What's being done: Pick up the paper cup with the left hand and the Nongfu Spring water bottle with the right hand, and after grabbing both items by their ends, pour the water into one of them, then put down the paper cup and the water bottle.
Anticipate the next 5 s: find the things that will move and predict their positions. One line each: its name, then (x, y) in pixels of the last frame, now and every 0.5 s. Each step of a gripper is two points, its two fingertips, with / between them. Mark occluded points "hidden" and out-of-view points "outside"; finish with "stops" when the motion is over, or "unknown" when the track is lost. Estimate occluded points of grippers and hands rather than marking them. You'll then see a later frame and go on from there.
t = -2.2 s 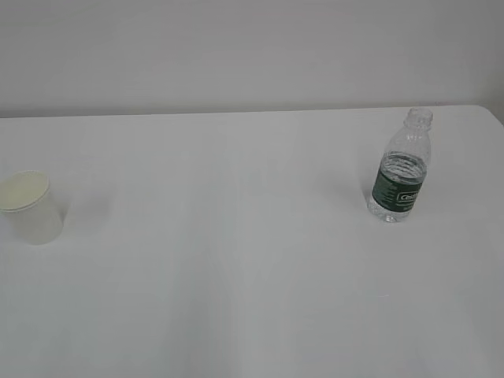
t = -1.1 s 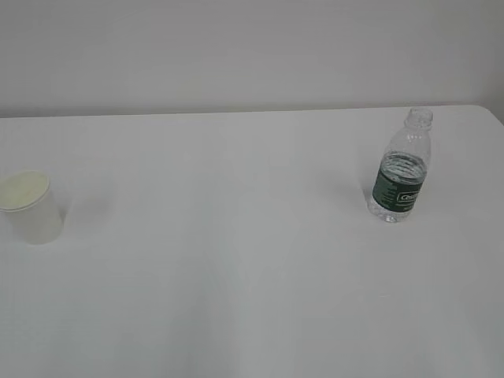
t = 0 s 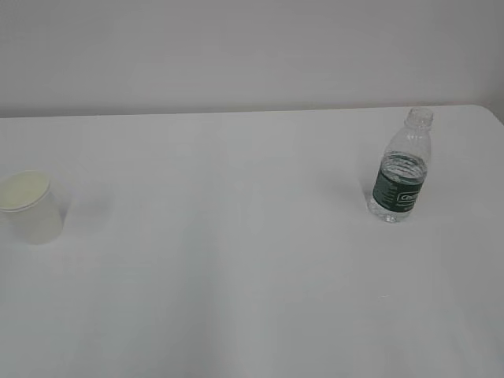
robot's left gripper: outside outside outside outside outside outside outside outside outside/(3, 199) outside/(28, 251) outside/(32, 252)
robot's right gripper: outside outside outside outside outside outside (496, 121)/outside (441, 152)/(478, 148) (421, 172)/(456, 169) (416, 218)/(451, 213) (403, 216)/(449, 211)

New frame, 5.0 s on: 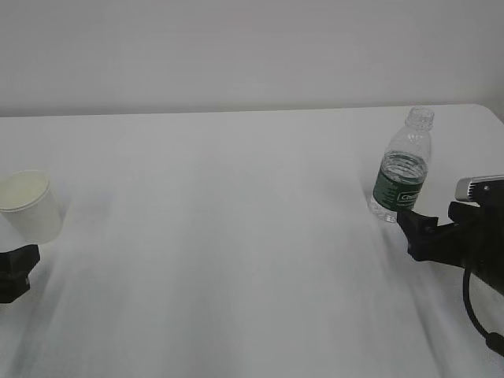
clear water bottle with green label: (402, 169) (402, 169) (402, 169) (402, 169) (402, 169) (402, 167) (402, 167) (397, 169) (406, 169) (419, 169) (430, 167)
robot's left gripper: outside/(32, 252) (3, 253)/(36, 253) (3, 253)/(36, 253) (3, 253)/(36, 253) (3, 253)/(36, 253) (4, 253)/(37, 253) (5, 254)/(38, 253) (6, 254)/(39, 254) (6, 254)/(39, 254) (7, 254)/(39, 254) (12, 254)/(44, 255)
robot's right gripper: (404, 217)/(451, 211) (392, 202)/(436, 196) (378, 193)/(419, 189) (373, 185)/(412, 182) (372, 179)/(410, 176) (373, 180)/(402, 178) (376, 180)/(399, 178) (370, 184)/(392, 179) (379, 190)/(402, 182) (390, 190)/(416, 179) (404, 188)/(432, 175)

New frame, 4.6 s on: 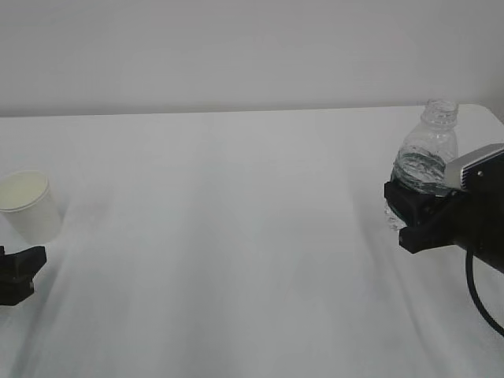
white paper cup: (31, 207) (31, 207) (31, 207) (31, 207) (31, 206) (34, 203) (36, 200) (39, 200) (40, 199) (50, 200) (61, 200)
clear water bottle with green label: (421, 169) (431, 166) (440, 165) stops
robot's left gripper: (7, 254)/(40, 254) (12, 254)/(44, 255) (8, 254)/(41, 254) (1, 241)/(50, 240) (15, 228)/(61, 226) (13, 223)/(59, 223) (16, 208)/(61, 208) (25, 209)/(68, 209) (29, 204)/(68, 204) (35, 204)/(66, 204) (53, 205)/(81, 208)
robot's right gripper: (392, 188)/(418, 176) (404, 187)/(432, 174) stops

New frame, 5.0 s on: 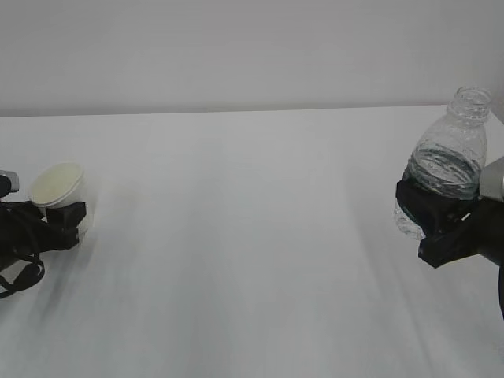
white paper cup: (62, 200) (90, 197) (128, 199) (187, 196) (229, 205) (262, 221) (277, 244) (278, 246) (279, 251) (280, 258) (280, 253)
clear water bottle with green label: (441, 168) (441, 168) (441, 168) (441, 168) (441, 168) (441, 170) (443, 181) (443, 183) (446, 182) (451, 179) (449, 169)
robot's left gripper: (55, 205)/(83, 209) (85, 199)/(109, 208) (123, 203)/(143, 215) (190, 198)/(206, 215) (234, 201)/(247, 222) (262, 223)/(274, 248) (269, 246)/(280, 274) (271, 246)/(281, 274) (272, 244)/(282, 272) (274, 253)/(283, 281) (274, 253)/(283, 281)
robot's right gripper: (402, 189)/(430, 175) (402, 189)/(430, 175) (402, 189)/(430, 175) (402, 189)/(430, 175) (402, 188)/(430, 175) (403, 191)/(430, 177) (403, 202)/(431, 188) (401, 204)/(428, 189) (408, 202)/(436, 186) (410, 205)/(438, 187) (408, 195)/(436, 178)

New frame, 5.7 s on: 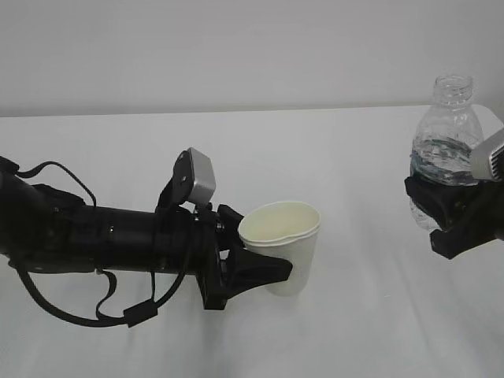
white paper cup: (281, 246) (317, 251) (328, 265) (330, 271) stops
clear water bottle with green label: (446, 156) (444, 173) (443, 176) (441, 178) (440, 179) (439, 179) (438, 180) (436, 180) stops
robot's left gripper: (277, 242)/(288, 267) (314, 248)/(326, 278) (316, 260)/(329, 290) (319, 265)/(331, 296) stops
robot's right gripper: (412, 186)/(439, 167) (419, 207)/(444, 185) (420, 206)/(443, 181) (421, 207)/(443, 181) (421, 207)/(443, 180) (421, 207)/(443, 180) (421, 208)/(442, 180) (422, 209)/(441, 179) (423, 209)/(440, 178) (423, 208)/(439, 177) (422, 206)/(438, 174)

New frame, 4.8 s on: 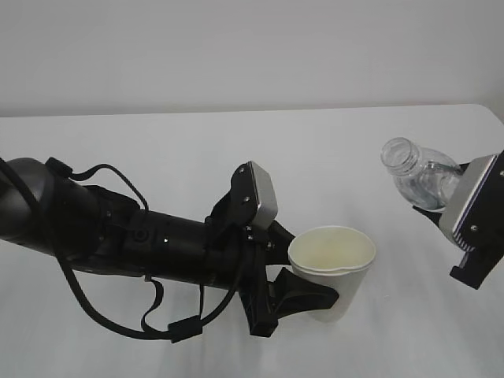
white paper cup: (332, 270) (333, 272) (335, 273) (336, 275) (336, 275) (337, 276) (339, 281) (343, 284) (347, 288) (348, 294) (346, 299)
clear water bottle with green label: (434, 181) (433, 184) (432, 186) (431, 188) (430, 189) (429, 191) (427, 194) (426, 195) (425, 196) (423, 198) (421, 198)
robot's left gripper: (320, 265)/(332, 296) (321, 267)/(332, 300) (325, 268)/(336, 301) (325, 268)/(336, 301) (325, 268)/(336, 301) (325, 269)/(336, 303) (328, 273)/(338, 307) (328, 273)/(338, 307) (337, 280)/(347, 316) (338, 284)/(348, 320) (340, 289)/(350, 325)
robot's right gripper: (422, 206)/(439, 174) (423, 206)/(437, 173) (424, 206)/(436, 171) (424, 205)/(435, 171) (422, 200)/(433, 166) (422, 201)/(431, 167) (420, 204)/(427, 171) (418, 204)/(423, 170) (417, 199)/(421, 166) stops

